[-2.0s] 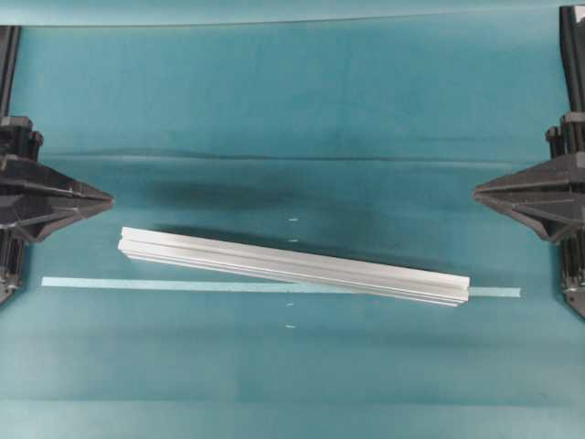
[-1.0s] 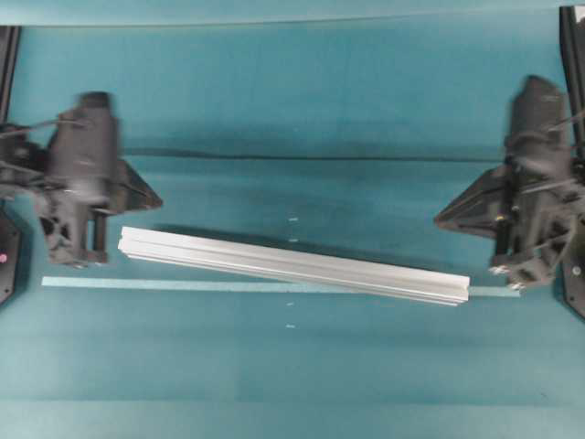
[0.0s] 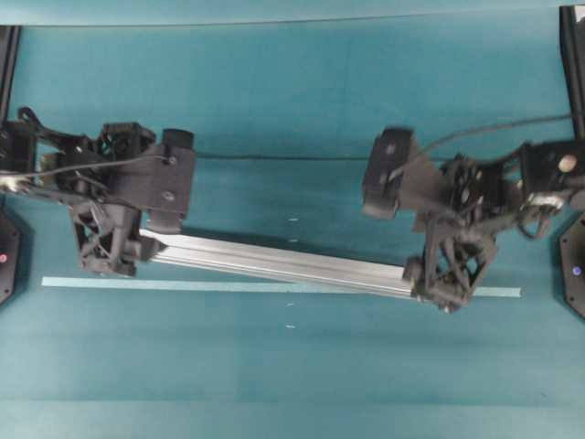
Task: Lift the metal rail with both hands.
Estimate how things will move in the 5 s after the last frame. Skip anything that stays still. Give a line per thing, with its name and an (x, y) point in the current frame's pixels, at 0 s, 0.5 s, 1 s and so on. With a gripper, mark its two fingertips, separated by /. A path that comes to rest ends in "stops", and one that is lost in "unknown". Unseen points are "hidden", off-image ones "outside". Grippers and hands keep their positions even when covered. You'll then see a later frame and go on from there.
silver metal rail: (293, 266) (293, 266) (293, 266) (293, 266) (293, 266) (293, 267) (293, 268) (294, 256) (296, 232) (302, 204) (306, 187)
robot's left gripper: (183, 192)/(173, 246) (187, 202)/(177, 266) (190, 211)/(181, 271) (193, 218)/(185, 275) (190, 223)/(182, 278) (188, 244)/(184, 269) (187, 249)/(184, 269) (187, 243)/(183, 264) (175, 214)/(171, 239) (164, 185)/(162, 214) (142, 172)/(142, 203)
robot's right gripper: (401, 286)/(412, 228) (398, 300)/(409, 240) (398, 311)/(408, 251) (402, 315)/(411, 258) (402, 315)/(412, 260) (404, 304)/(410, 272) (405, 302)/(409, 277) (409, 289)/(414, 264) (431, 264)/(436, 236) (461, 233)/(466, 199) (493, 212)/(497, 174)

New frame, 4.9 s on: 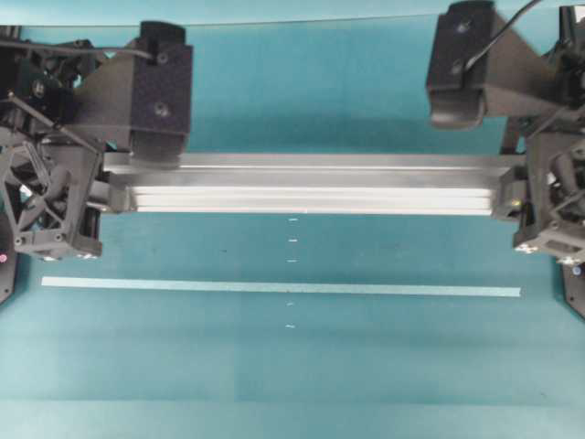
silver metal rail: (306, 184) (306, 195) (306, 207) (306, 218) (303, 232) (301, 245) (296, 254) (293, 261) (292, 266) stops
robot's left gripper: (146, 174)/(144, 205) (143, 173)/(143, 205) (161, 200)/(162, 227) (165, 208)/(165, 233) (169, 220)/(169, 243) (176, 234)/(176, 256) (176, 246)/(176, 267) (181, 251)/(180, 272) (183, 257)/(182, 278) stops
robot's right gripper: (492, 214)/(496, 177) (491, 215)/(496, 178) (464, 237)/(469, 204) (455, 238)/(460, 207) (439, 251)/(442, 222) (426, 264)/(429, 237) (412, 274)/(415, 249) (410, 282)/(412, 258) (409, 284)/(411, 260) stops

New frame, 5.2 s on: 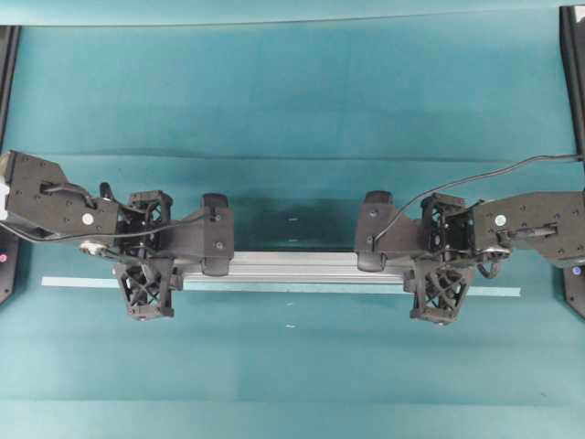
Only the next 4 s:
robot's left gripper: (184, 257)/(183, 278) (190, 258)/(189, 278) (192, 253)/(190, 284) (195, 247)/(192, 291) (193, 244)/(190, 291) (185, 227)/(181, 279) (175, 214)/(170, 270) (132, 191)/(125, 252) (110, 183)/(102, 246)
robot's right gripper: (406, 287)/(408, 263) (406, 287)/(407, 263) (404, 288)/(406, 264) (402, 308)/(409, 253) (394, 291)/(402, 235) (400, 267)/(406, 205) (417, 249)/(423, 184) (454, 233)/(458, 164) (477, 229)/(479, 158)

